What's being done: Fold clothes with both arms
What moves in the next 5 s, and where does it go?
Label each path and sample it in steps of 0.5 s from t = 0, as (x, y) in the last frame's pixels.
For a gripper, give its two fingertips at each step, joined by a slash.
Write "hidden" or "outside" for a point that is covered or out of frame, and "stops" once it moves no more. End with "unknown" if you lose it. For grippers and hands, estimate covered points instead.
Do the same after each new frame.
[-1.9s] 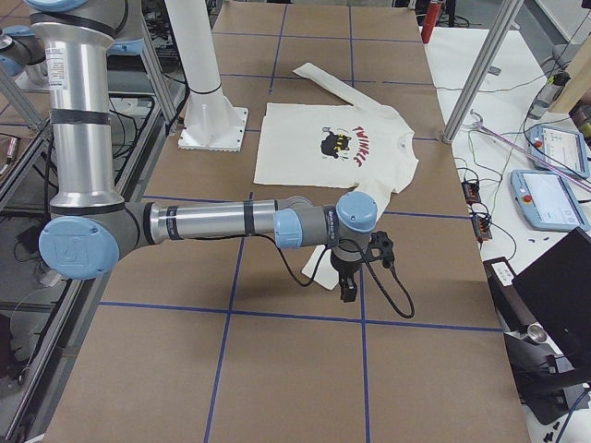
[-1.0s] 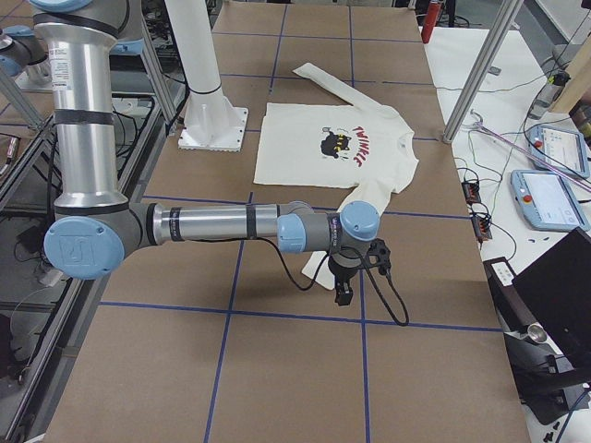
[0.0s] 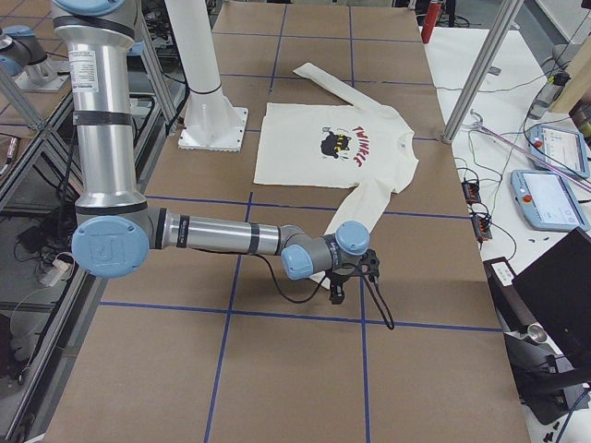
robot's left gripper: outside/(334, 2) outside/(334, 2) outside/(334, 2) outside/(334, 2) outside/(334, 2) outside/(335, 1) outside/(335, 1) outside/(335, 1) outside/(335, 4) (332, 23)/(329, 29) (316, 50)/(317, 56)
robot's right gripper: (330, 273)/(333, 298) (332, 277)/(334, 300) (332, 284)/(332, 293) (334, 281)/(334, 281) (340, 233)/(340, 234) (346, 155)/(346, 155) (340, 110)/(340, 110) (337, 97)/(337, 97) (334, 92)/(333, 98) (342, 93)/(337, 110) (346, 122)/(340, 143)

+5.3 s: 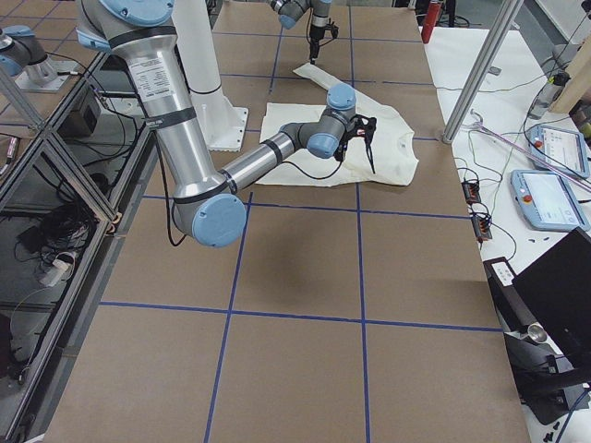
robot's left gripper: (311, 59)/(312, 64) (309, 61)/(310, 66) (309, 62)/(310, 65) (309, 62)/(310, 65) (309, 62)/(310, 65) (308, 62)/(309, 65) (308, 64)/(308, 64) (306, 63)/(306, 63) (308, 59)/(308, 59) (346, 72)/(346, 72) (365, 115)/(365, 115)
robot's right gripper: (348, 137)/(342, 158) (348, 139)/(343, 161) (348, 139)/(343, 161) (348, 139)/(343, 161) (348, 140)/(343, 161) (348, 140)/(343, 161) (348, 140)/(343, 161) (349, 140)/(344, 162) (354, 148)/(348, 171) (356, 167)/(351, 192) (354, 173)/(349, 198)

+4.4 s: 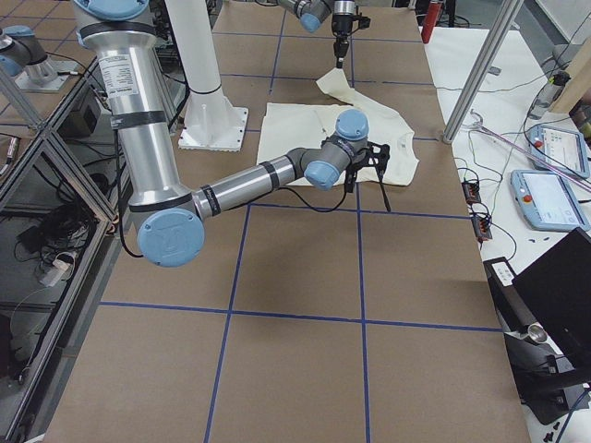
robot's left gripper: (337, 68)/(337, 68) (364, 103)/(364, 103) (359, 141)/(359, 141) (353, 133)/(357, 133) (337, 89)/(341, 88) (338, 75)/(341, 76) (343, 71)/(346, 71) (344, 71)/(347, 71) (344, 71)/(346, 71) (344, 71)/(346, 71) (331, 75)/(334, 75)
robot's right gripper: (356, 164)/(351, 188) (355, 173)/(350, 198) (354, 173)/(349, 199) (352, 169)/(347, 194) (321, 146)/(312, 166) (285, 147)/(273, 164) (270, 171)/(257, 186) (262, 176)/(250, 189) (258, 178)/(251, 187) (255, 182)/(255, 182) (252, 175)/(251, 175)

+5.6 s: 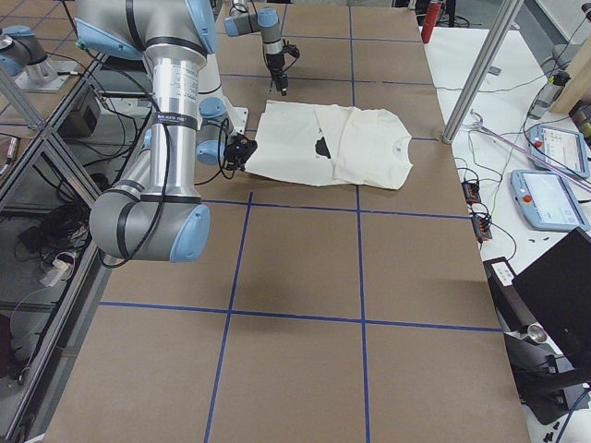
robot's left gripper: (282, 91)/(286, 95) (269, 93)/(274, 97) (263, 97)/(267, 101) (260, 100)/(263, 104) (262, 100)/(265, 104) (266, 100)/(268, 104) (266, 102)/(269, 105) (270, 102)/(270, 102) (268, 93)/(268, 93) (263, 90)/(264, 90) (280, 90)/(280, 90)
robot's right gripper: (243, 170)/(243, 170) (244, 173)/(244, 173) (243, 174)/(243, 174) (244, 174)/(243, 174) (244, 173)/(244, 174) (244, 173)/(244, 174) (244, 173)/(244, 173) (244, 173)/(244, 173) (244, 174)/(244, 175) (244, 170)/(244, 170) (270, 157)/(270, 157)

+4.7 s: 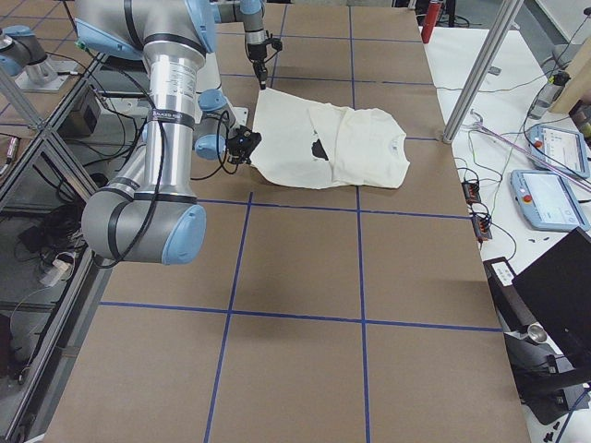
cream long-sleeve shirt: (330, 144) (338, 146) (346, 147) (355, 147) (361, 147) stops
robot's left gripper: (263, 89)/(264, 90) (292, 90)/(292, 90) (329, 88)/(329, 88) (358, 95)/(358, 95) (371, 99)/(371, 99) (374, 103)/(374, 103) (373, 104)/(373, 104) (372, 103)/(373, 104) (367, 99)/(370, 101) (362, 99)/(365, 101) (362, 99)/(365, 101)
robot's right gripper: (249, 164)/(249, 164) (284, 157)/(284, 158) (329, 167)/(329, 167) (366, 179)/(366, 179) (378, 188)/(378, 188) (382, 191)/(382, 191) (383, 189)/(383, 189) (385, 189)/(385, 191) (375, 179)/(372, 186) (336, 177)/(329, 187) (327, 179)/(318, 189)

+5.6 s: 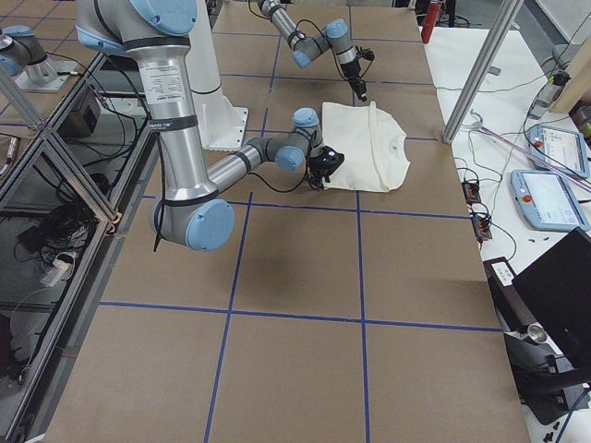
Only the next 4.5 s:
cream long-sleeve shirt: (363, 148) (356, 151) (347, 155) (328, 160) (309, 165) (301, 167) (301, 167) (304, 165) (321, 150) (330, 142)
robot's left gripper: (362, 99)/(365, 100) (361, 99)/(365, 101) (357, 101)/(361, 102) (335, 100)/(339, 101) (315, 103)/(322, 104) (304, 112)/(311, 115) (308, 114)/(315, 117) (313, 115)/(315, 116) (332, 105)/(333, 105) (379, 101)/(379, 101)
robot's right gripper: (328, 182)/(322, 189) (327, 183)/(327, 184) (300, 172)/(300, 172) (235, 162)/(234, 163) (248, 155)/(236, 168) (300, 152)/(283, 168) (309, 155)/(292, 170) (311, 156)/(294, 172) (312, 154)/(295, 170) (316, 141)/(300, 158)

